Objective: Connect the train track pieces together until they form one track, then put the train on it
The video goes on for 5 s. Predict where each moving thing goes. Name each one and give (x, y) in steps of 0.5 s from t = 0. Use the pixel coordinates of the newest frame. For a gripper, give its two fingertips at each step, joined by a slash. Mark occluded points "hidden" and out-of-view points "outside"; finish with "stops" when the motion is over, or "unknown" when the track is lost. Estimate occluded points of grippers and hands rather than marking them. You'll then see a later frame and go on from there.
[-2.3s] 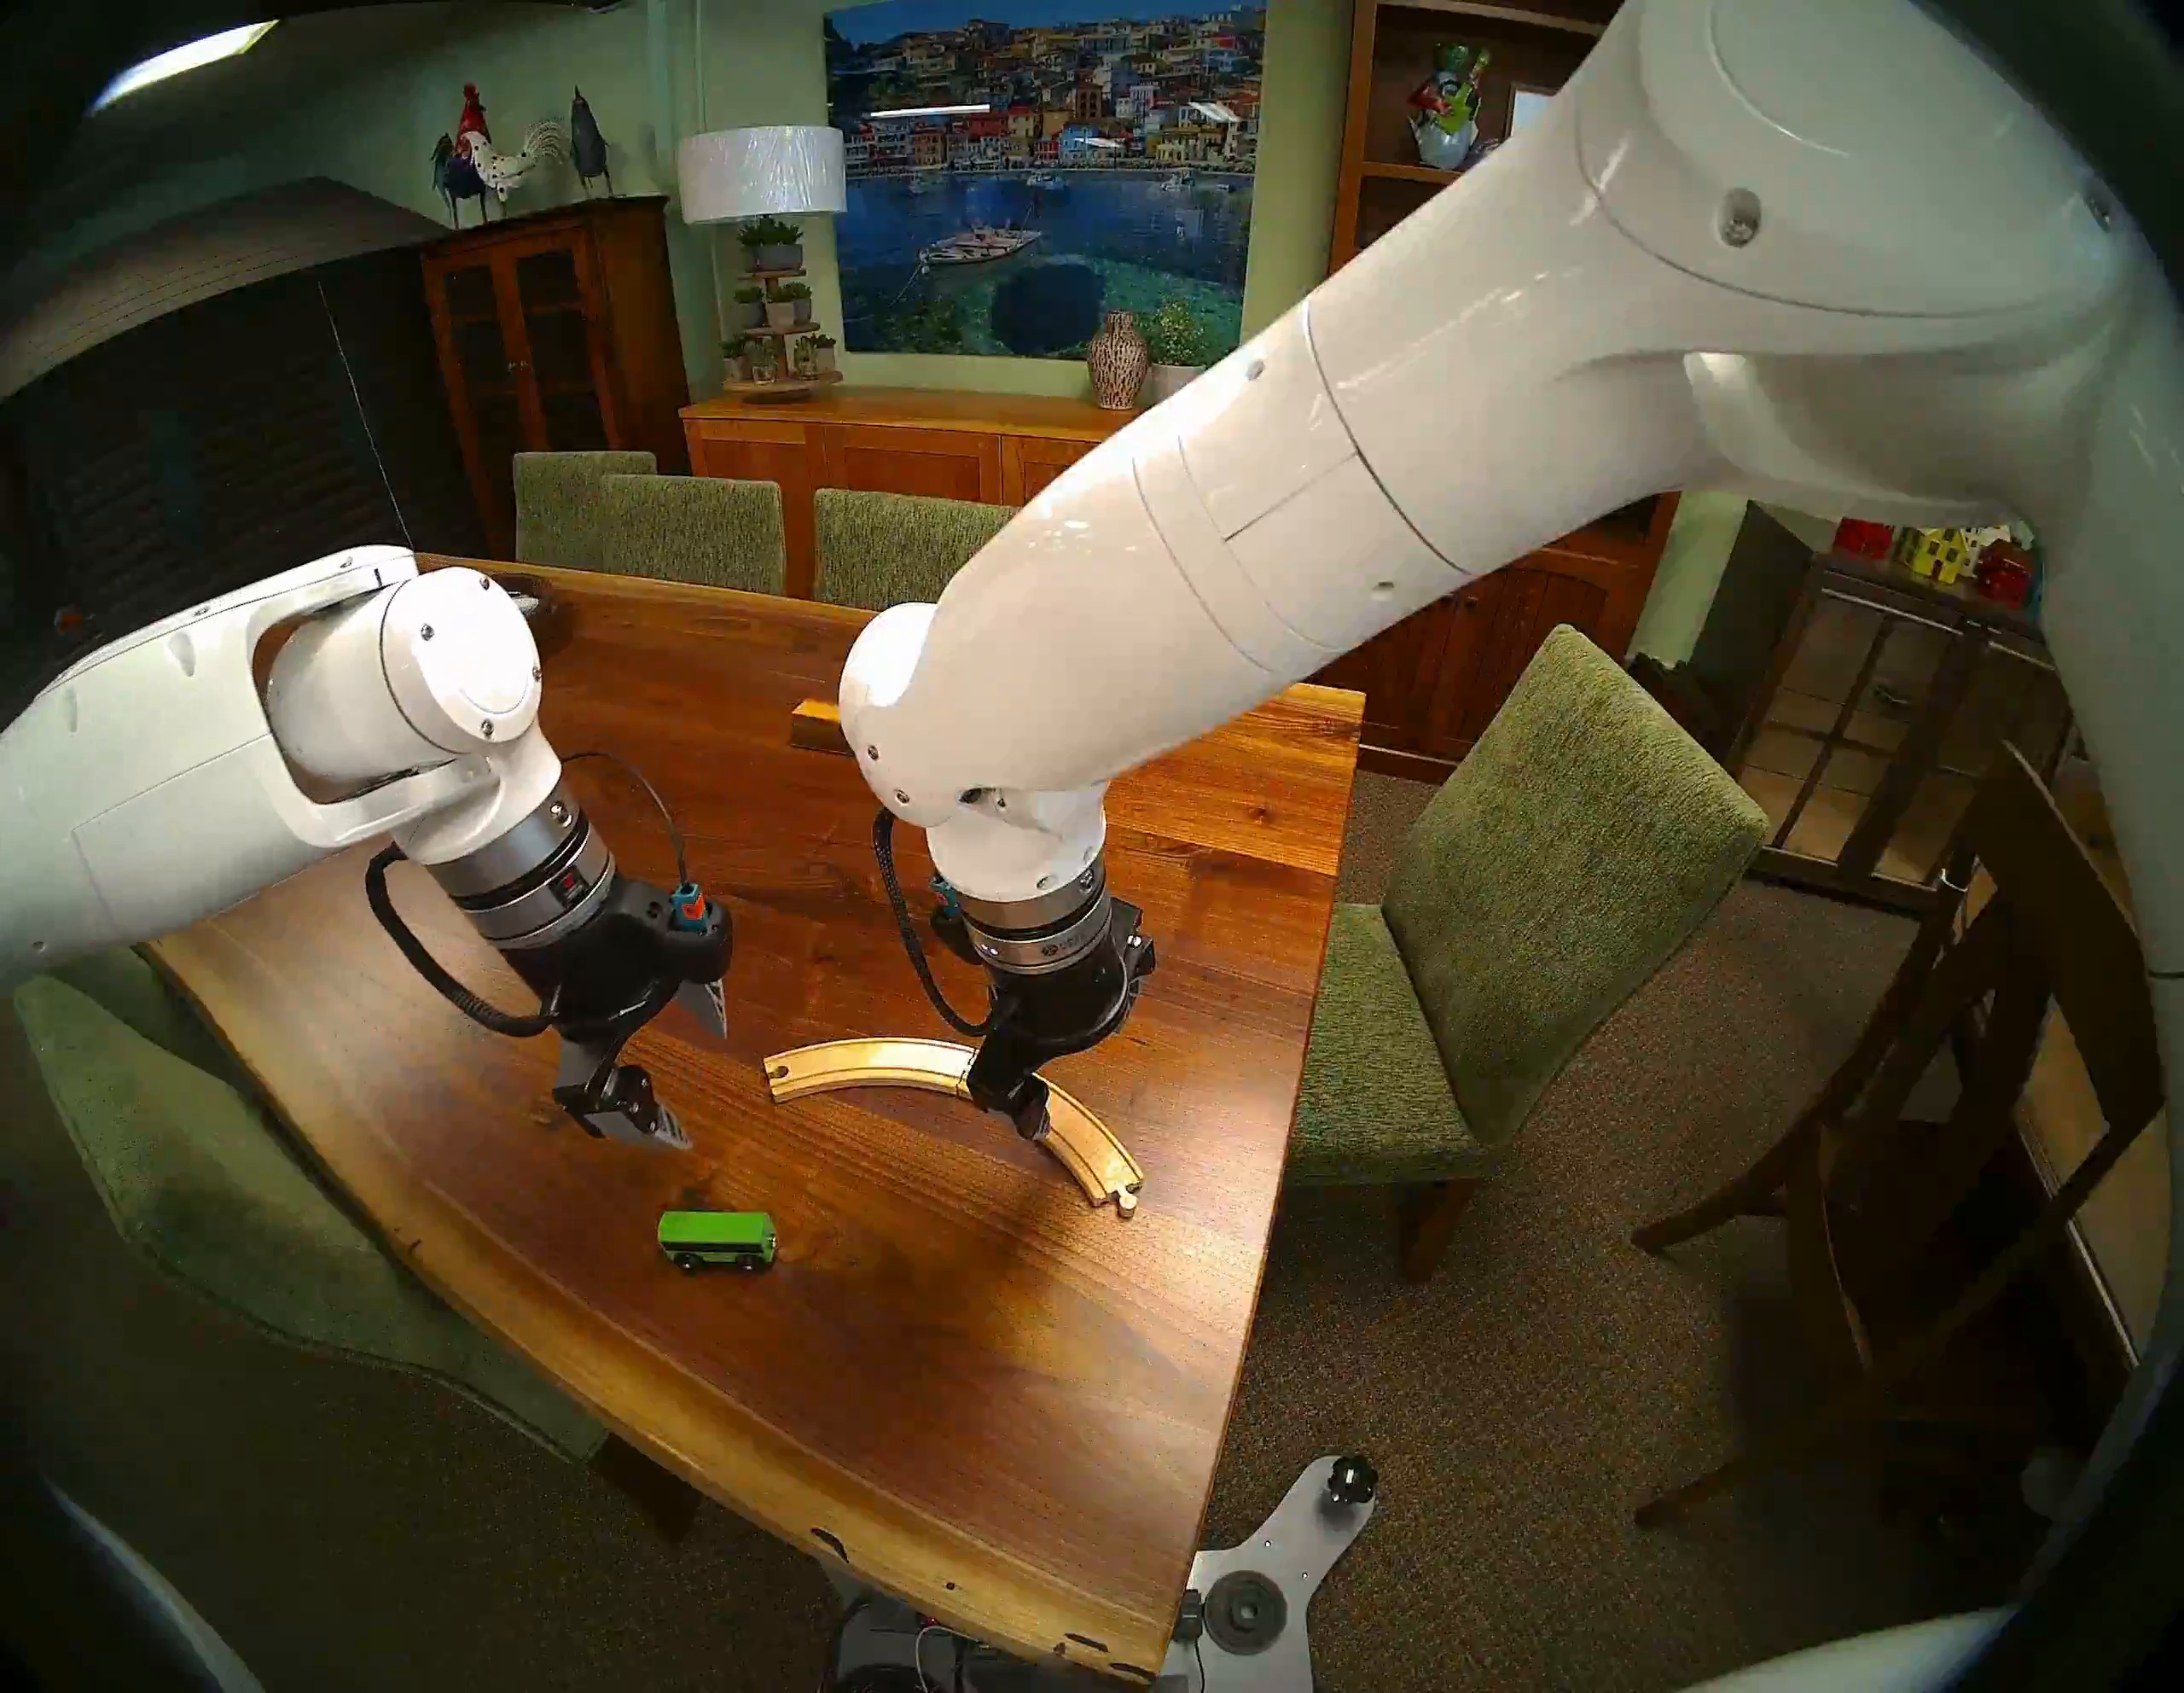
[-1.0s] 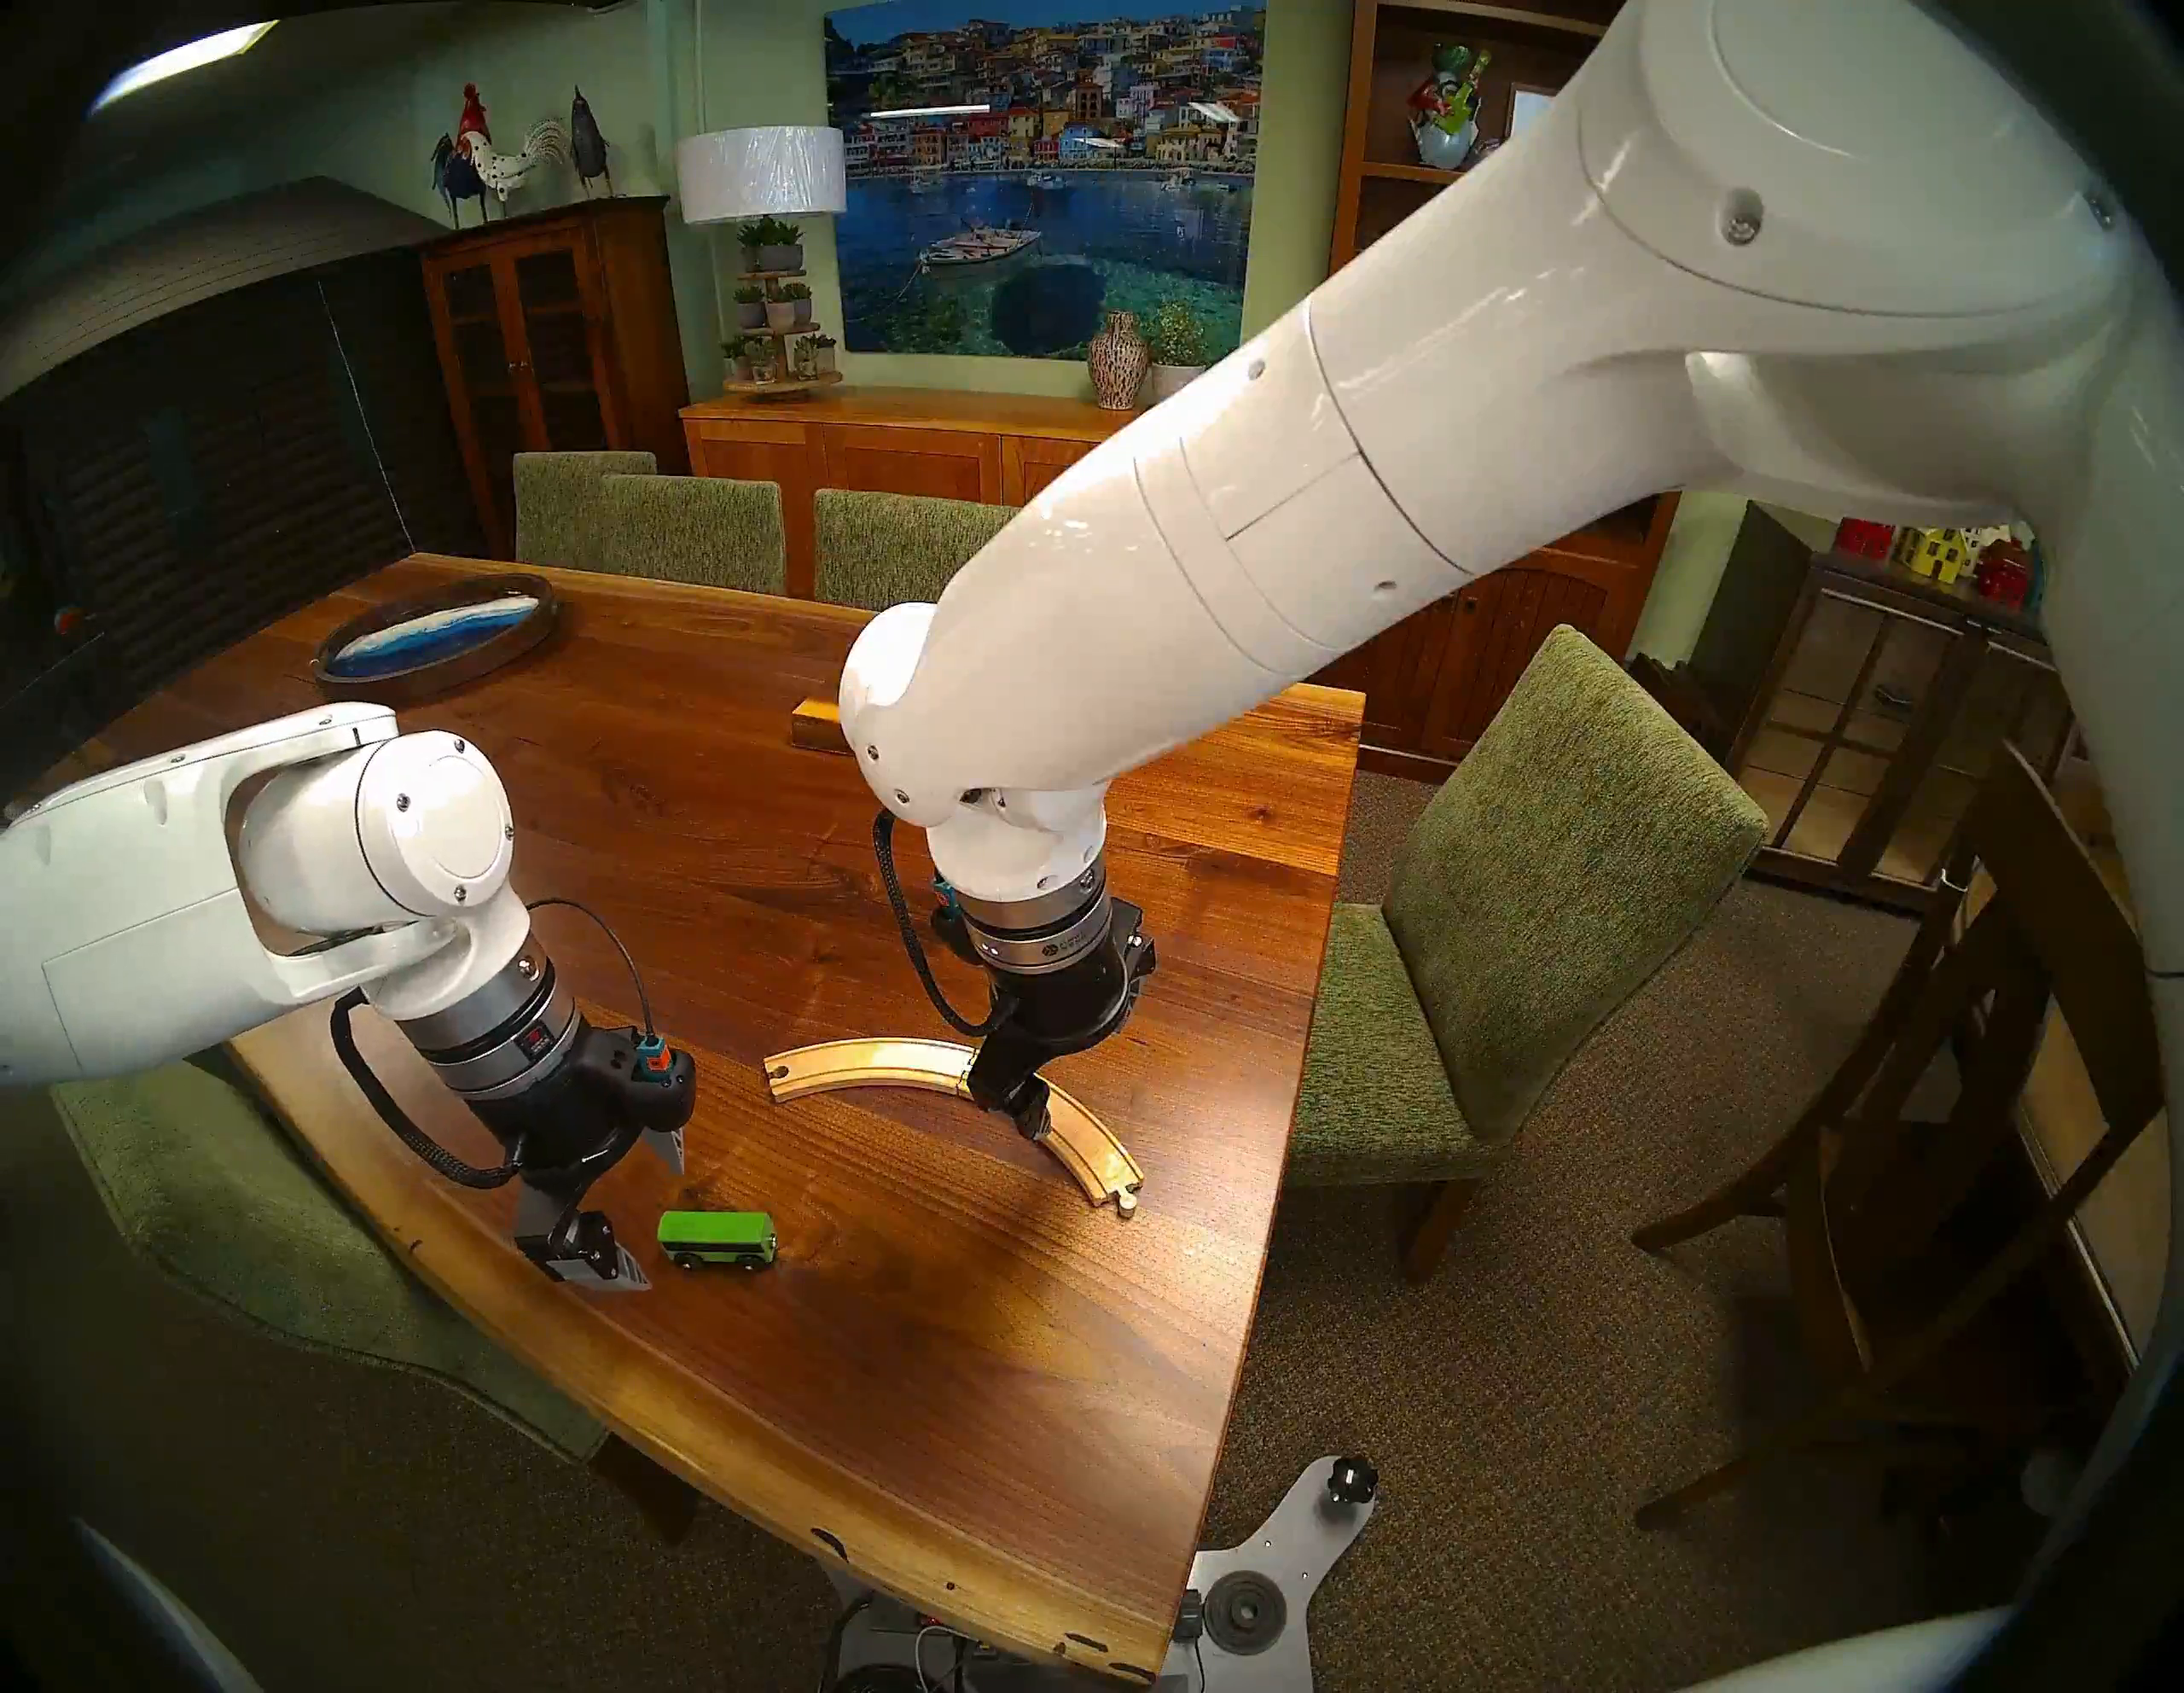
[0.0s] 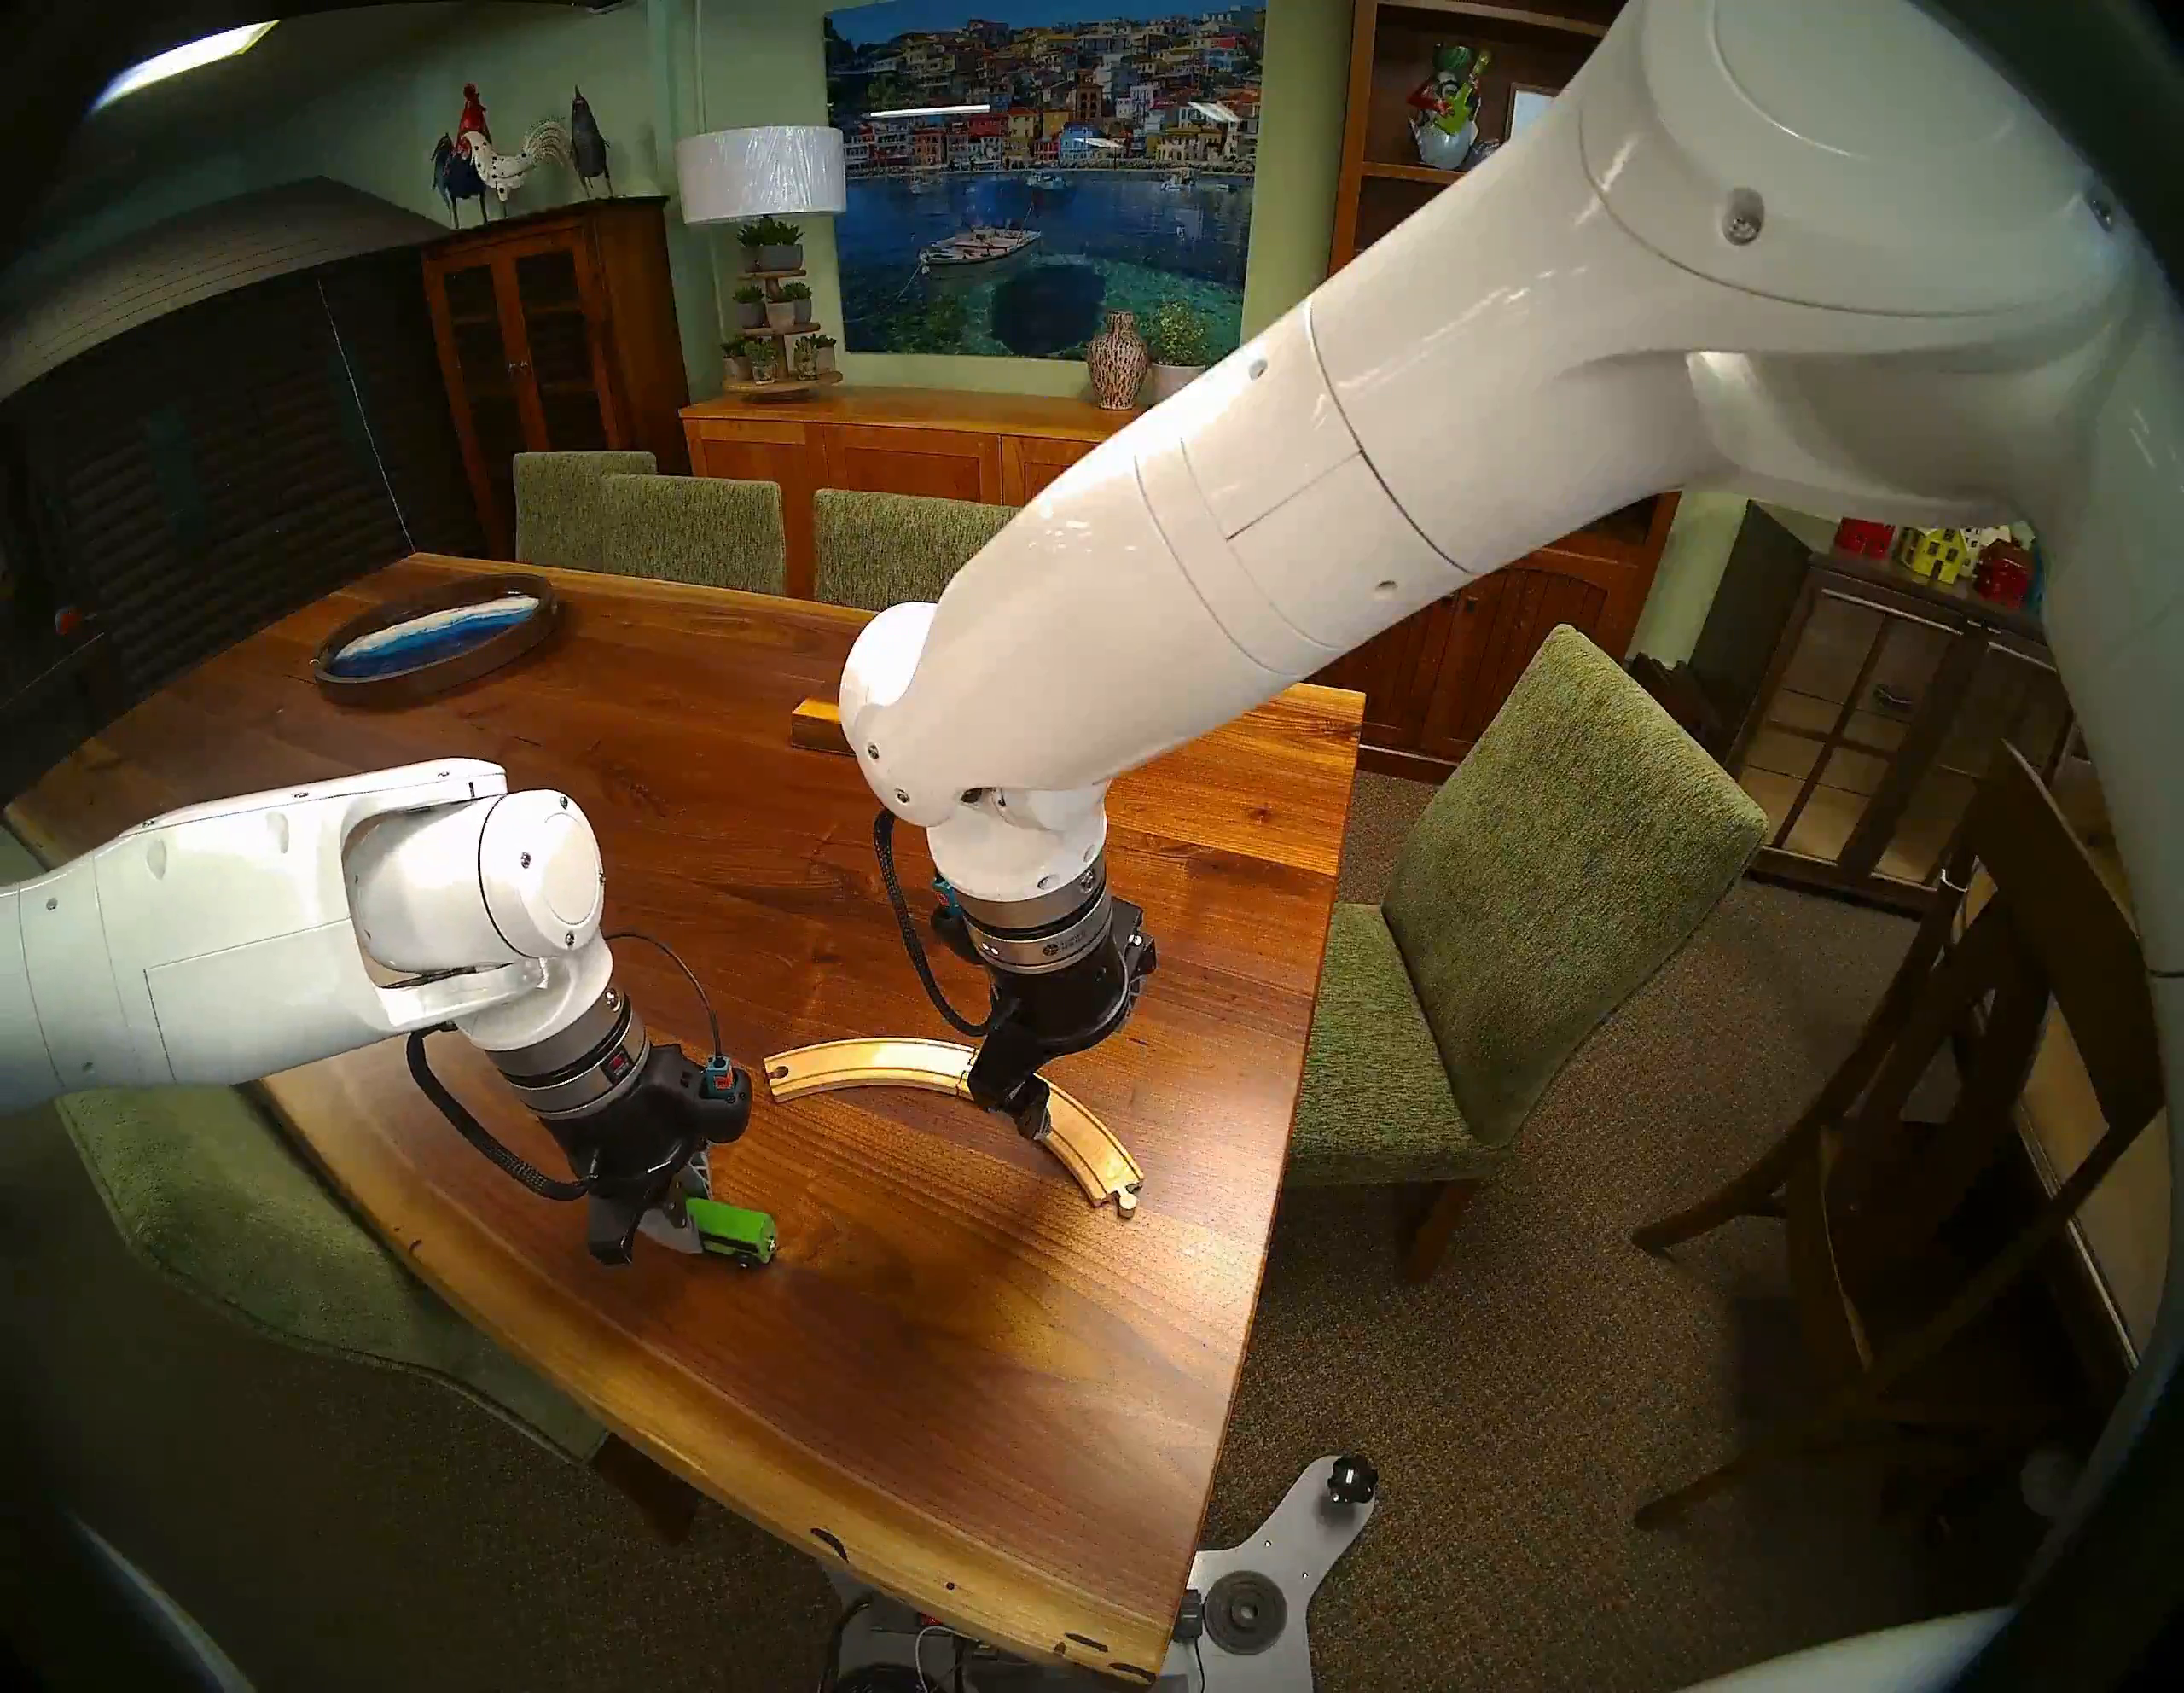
green toy train car: (720, 1229) (727, 1179) (734, 1130) (762, 1105) (791, 1080) (811, 1065) (812, 1056) stops
robot's left gripper: (694, 1152)/(672, 1244) (694, 1169)/(691, 1182) (692, 1099)/(692, 1105) (727, 1036)/(727, 1041) (769, 1030)/(769, 1036) (780, 1034)/(780, 1039) (781, 1030)/(781, 1036) stops

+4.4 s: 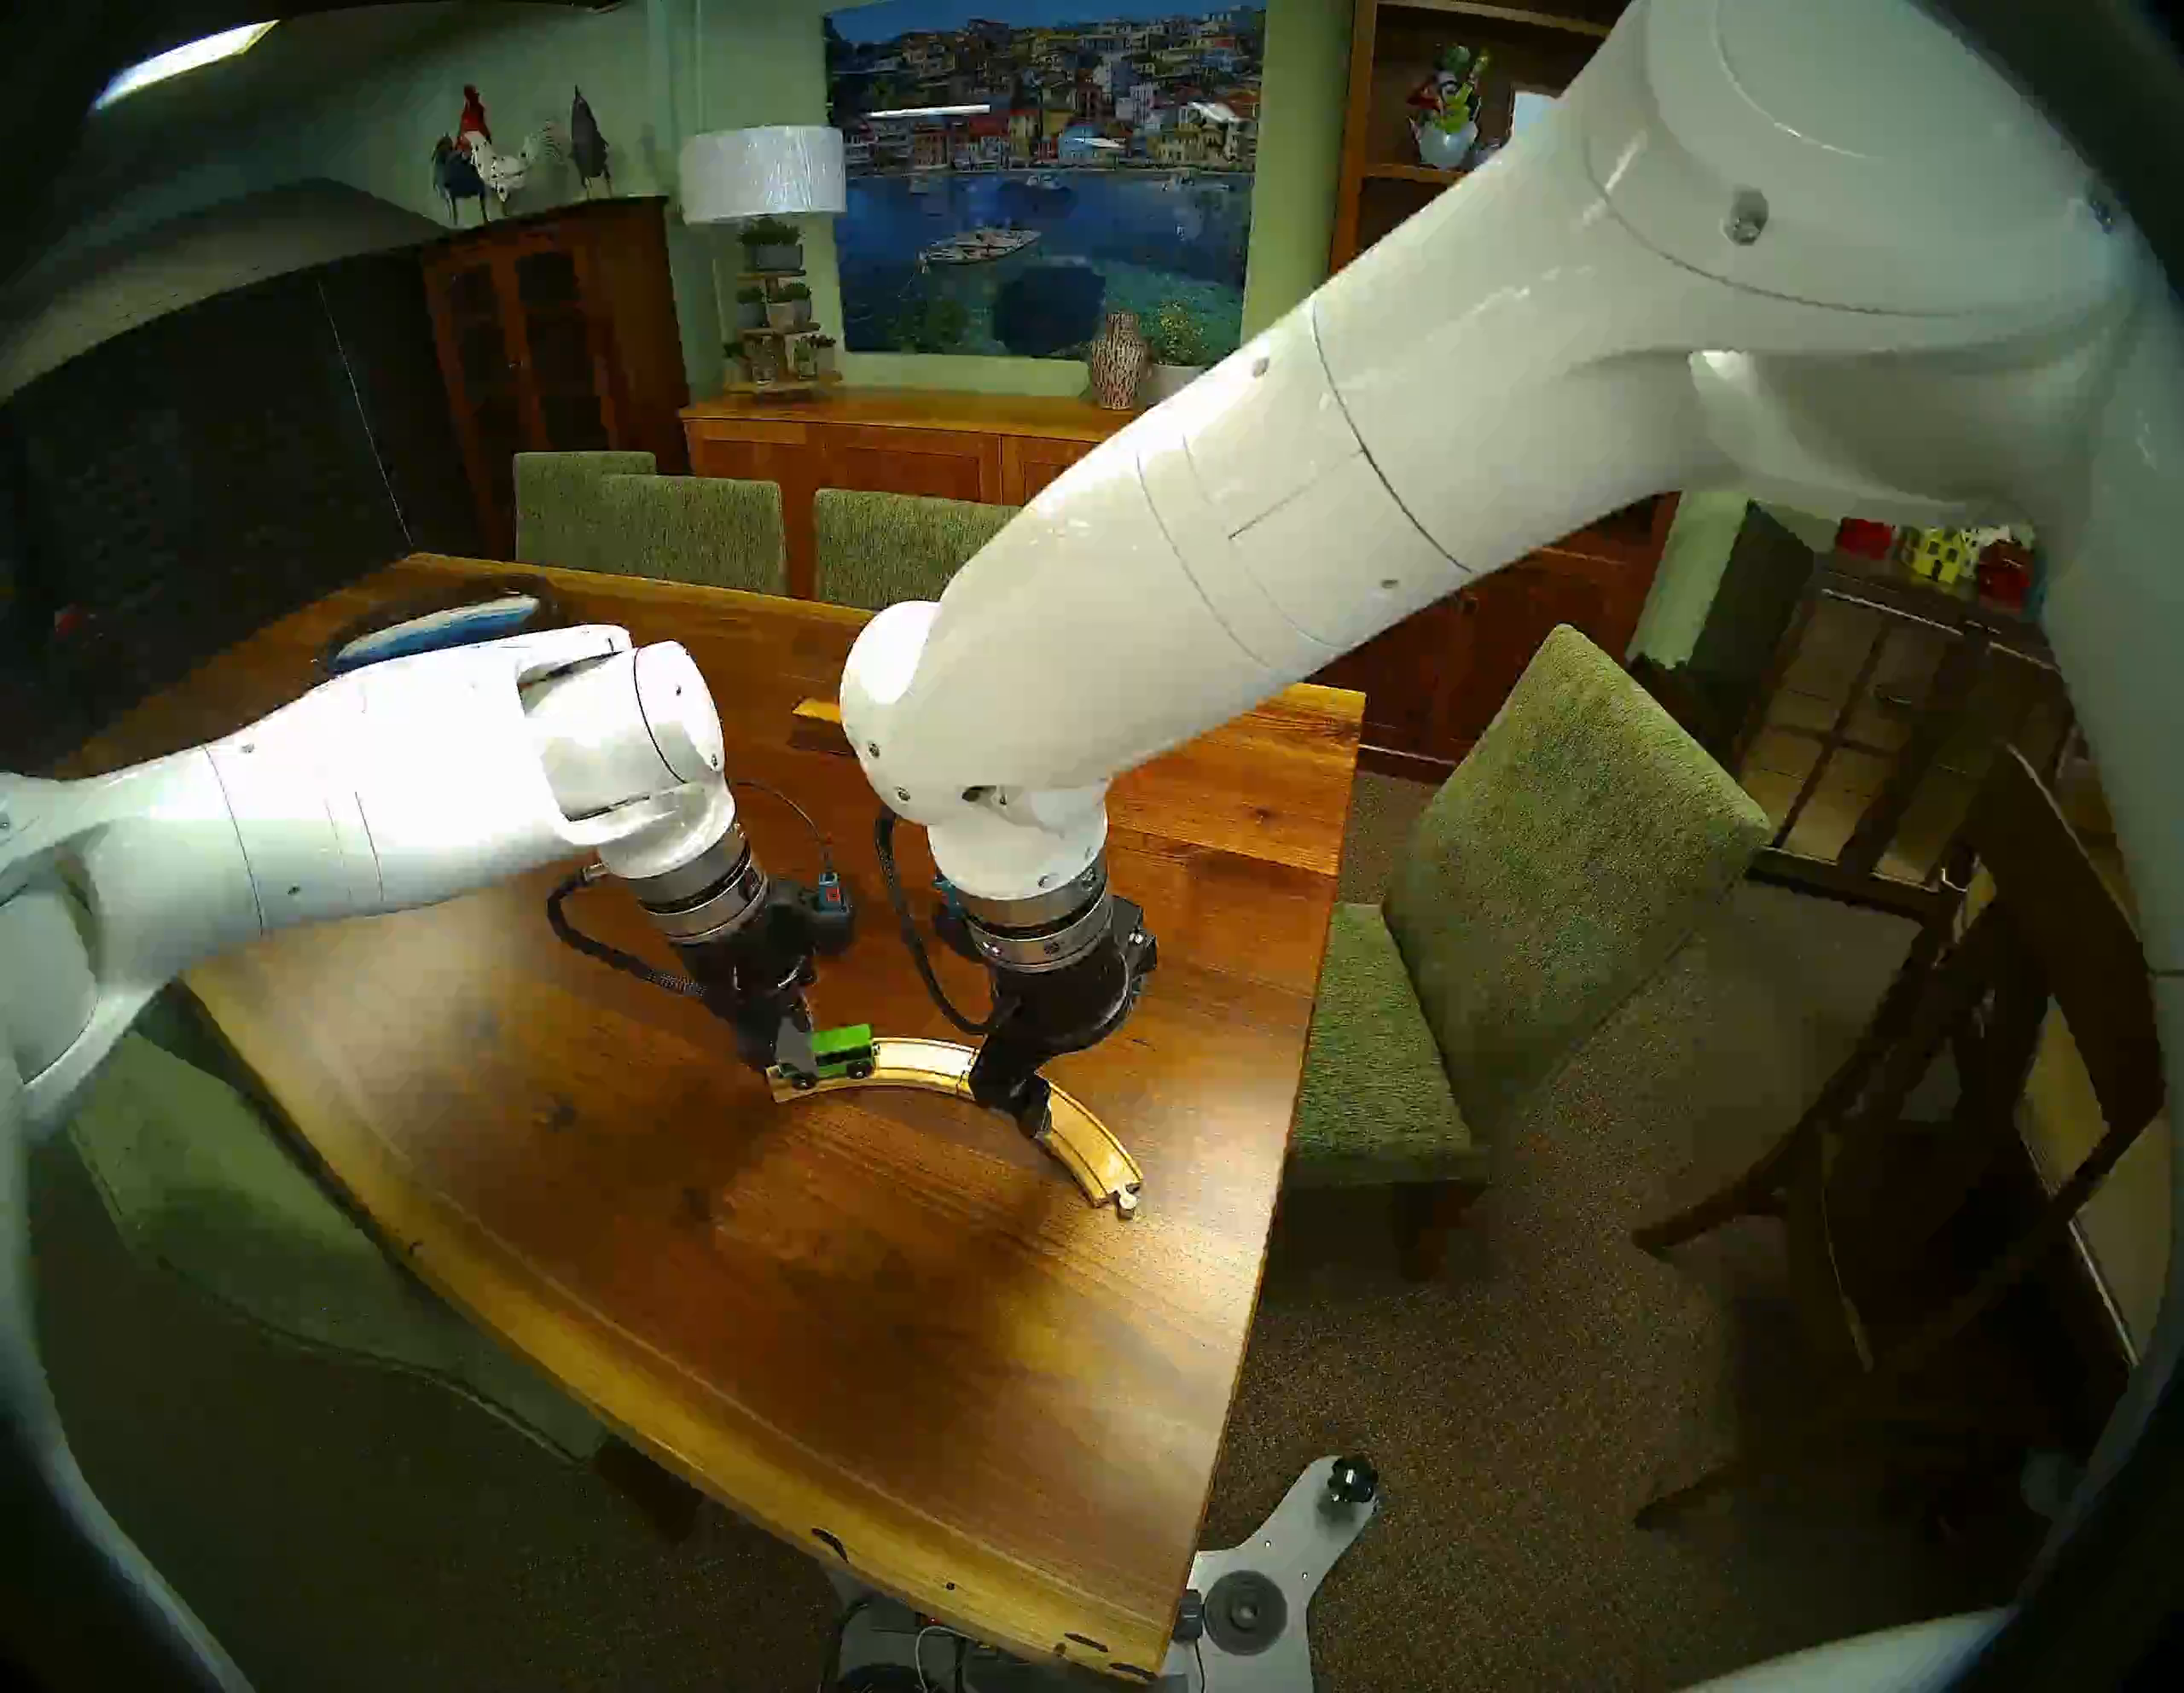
robot's left gripper: (796, 1024)/(796, 1029) (786, 1020)/(787, 1025) (783, 1007)/(783, 1012) (790, 1014)/(791, 1019) (793, 1020)/(794, 1025) (788, 987)/(792, 1064) (749, 987)/(754, 1065) (714, 1027)/(714, 1030) (726, 1022)/(727, 1025) (755, 1015)/(755, 1017) (779, 1009)/(779, 1012)

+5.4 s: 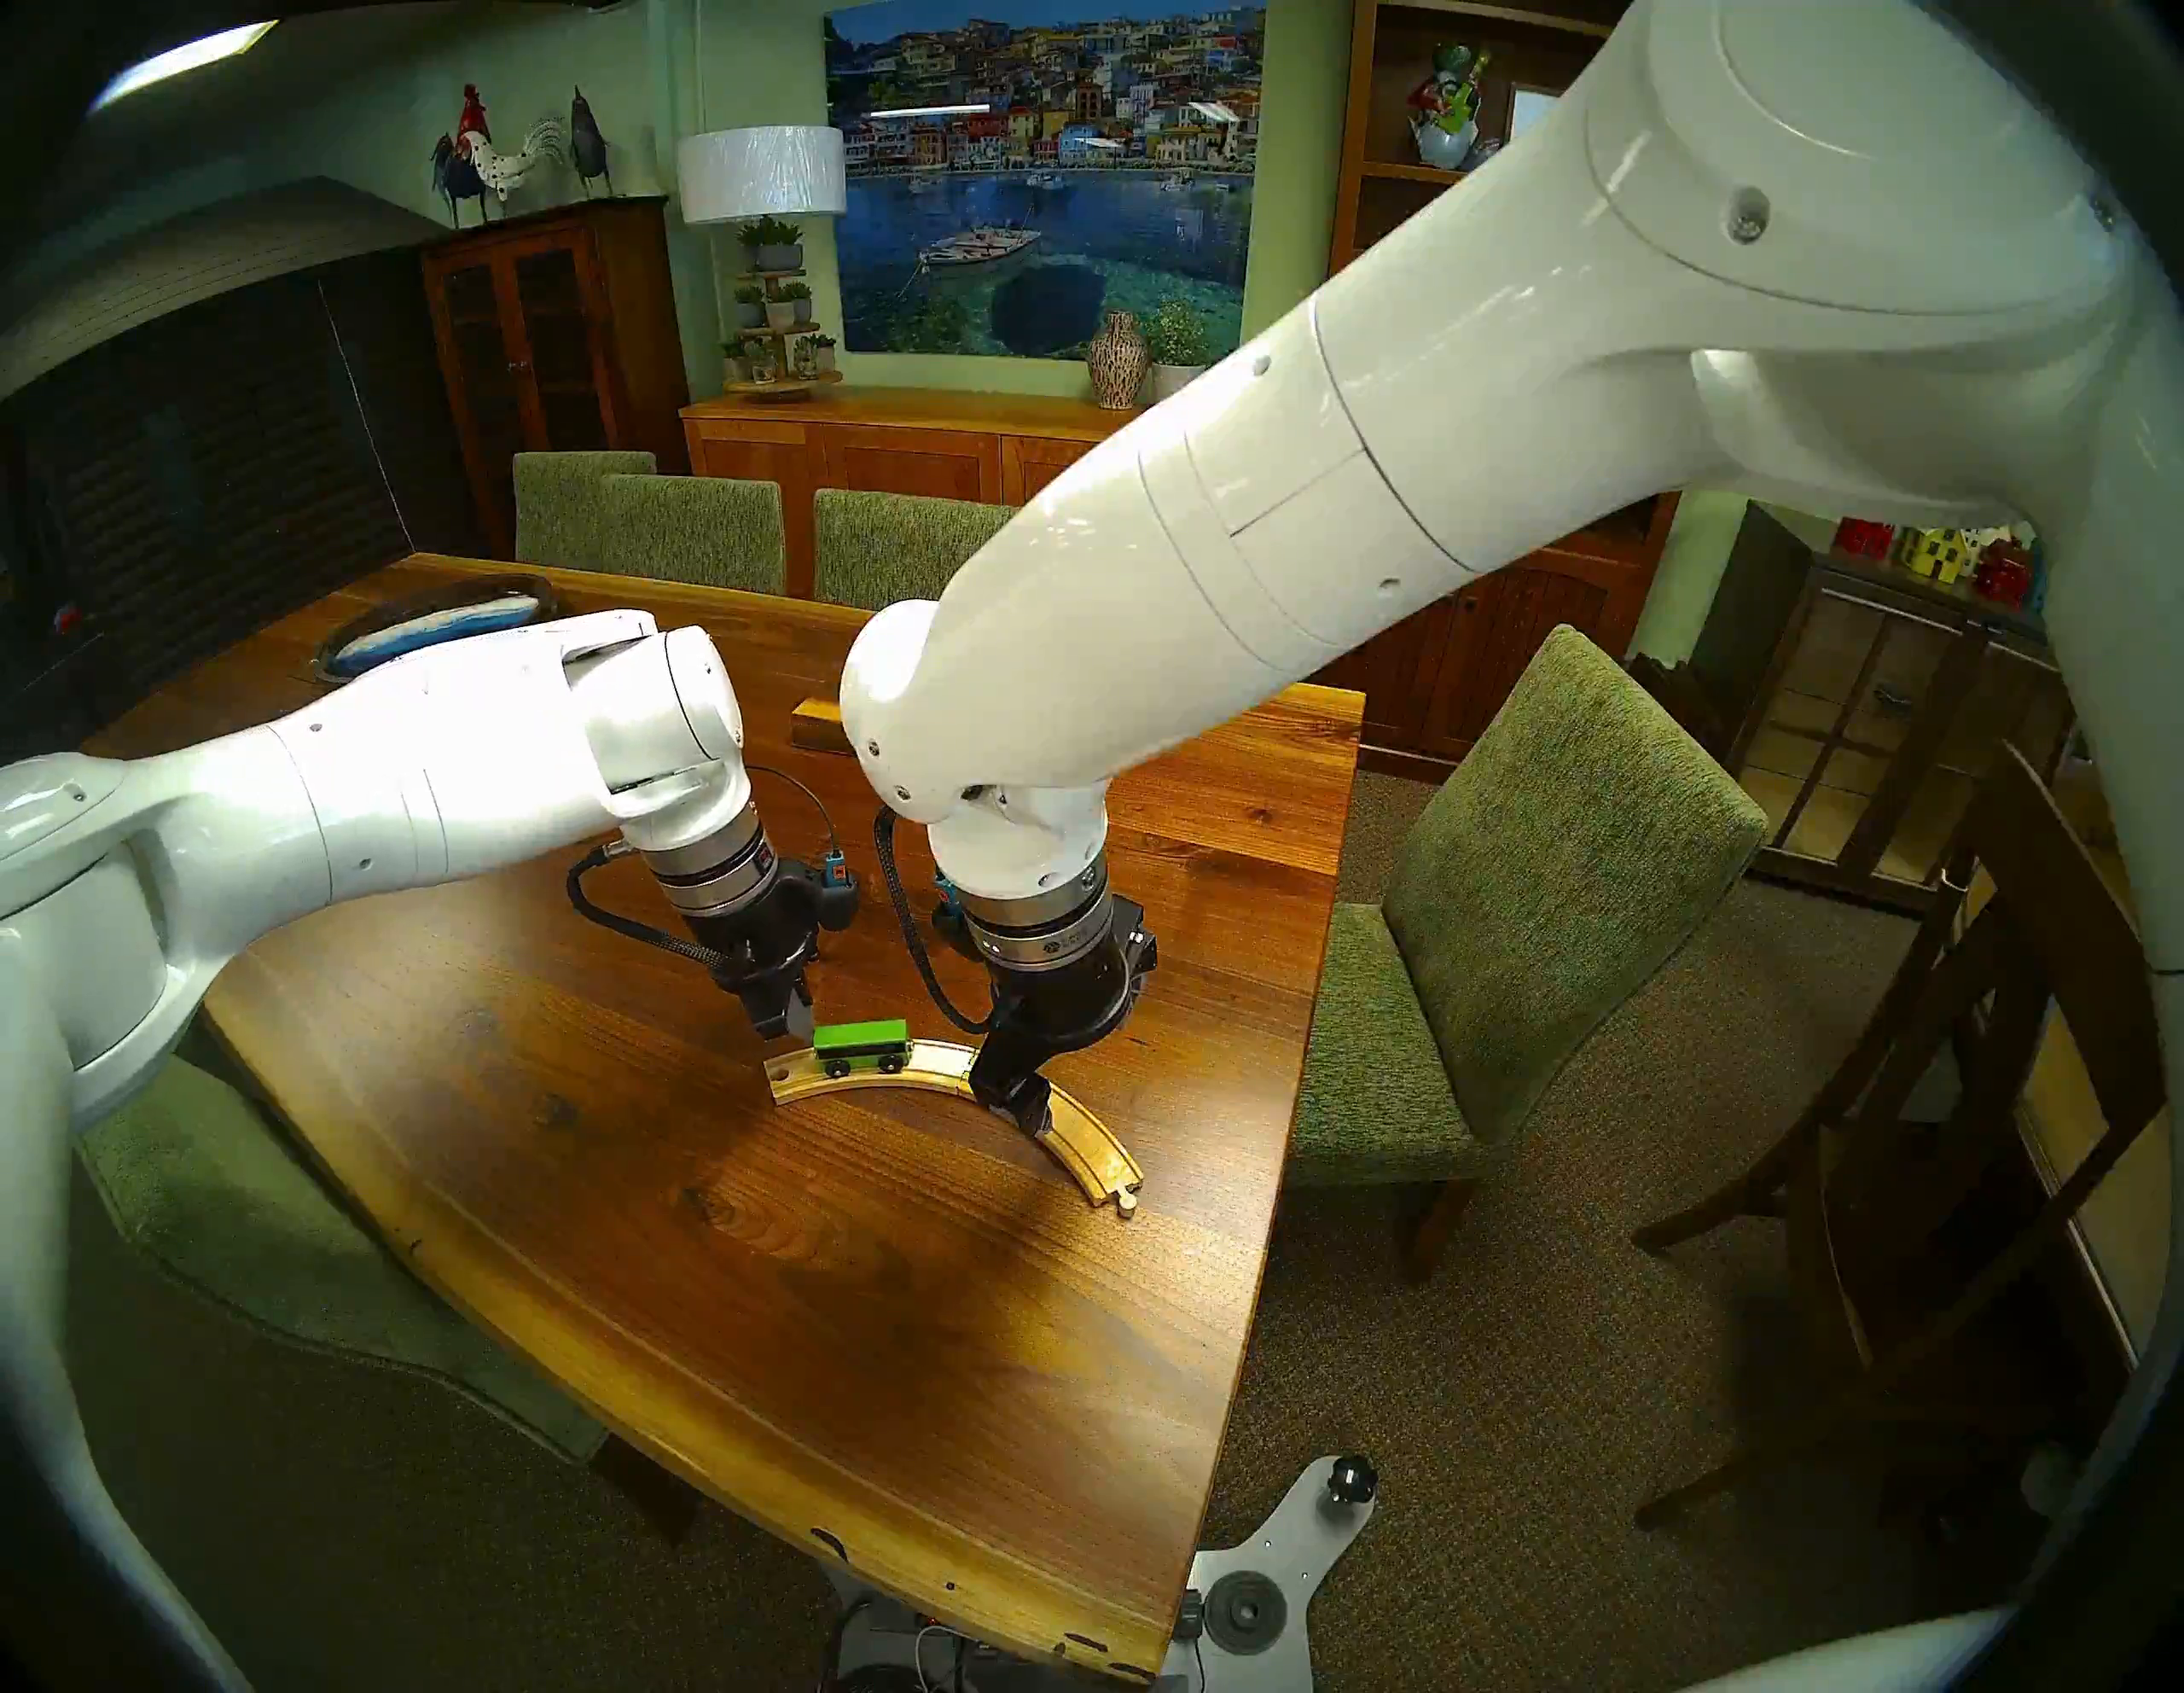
green toy train car: (860, 1044) (880, 1044) (904, 1055) (918, 1058) (918, 1058) (918, 1058) (918, 1058) (918, 1058) (945, 1059) (974, 1065) (979, 1065)
robot's left gripper: (798, 1003)/(799, 1006) (831, 990)/(831, 993) (870, 998)/(870, 1001) (877, 992)/(878, 995) (839, 979)/(839, 981) (821, 1009)/(821, 1012) (828, 1021)/(828, 1023) (849, 1017)/(850, 1019) (881, 1008)/(881, 1011) (916, 1012)/(916, 1015) (853, 988)/(853, 990)

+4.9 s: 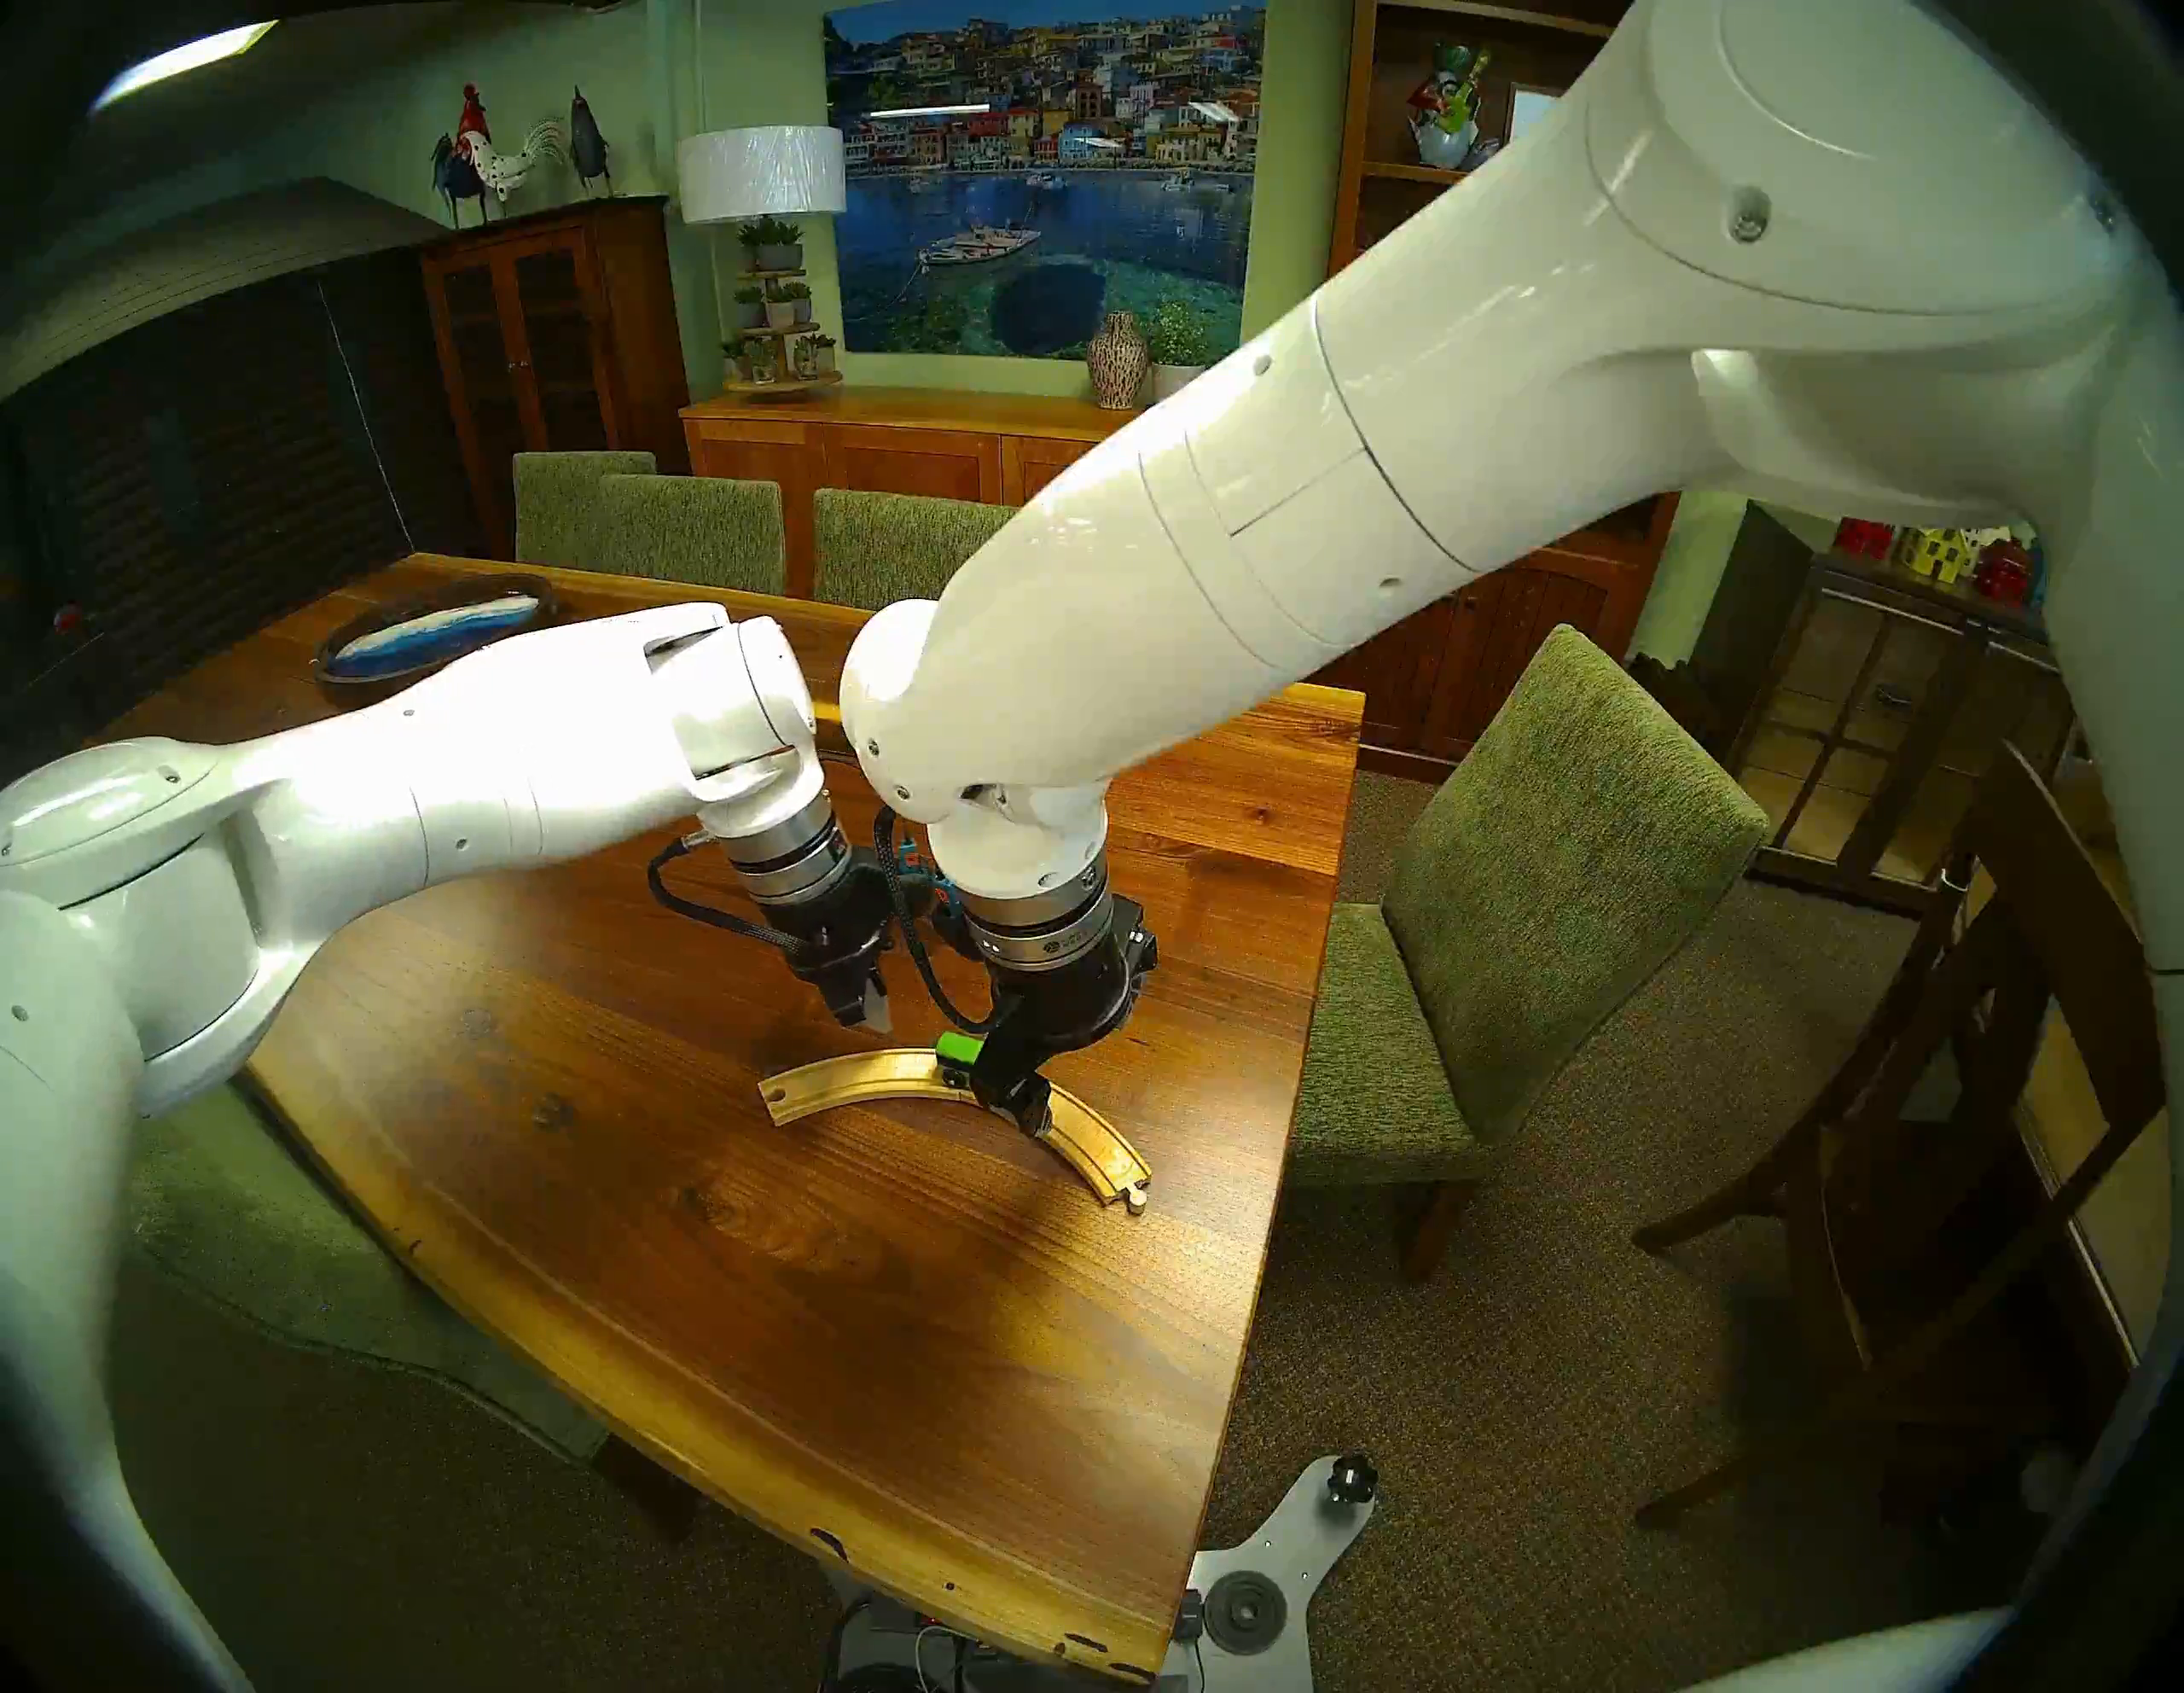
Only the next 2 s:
robot's left gripper: (874, 995)/(874, 997) (803, 980)/(803, 982) (762, 956)/(767, 1037) (754, 962)/(759, 1043) unknown

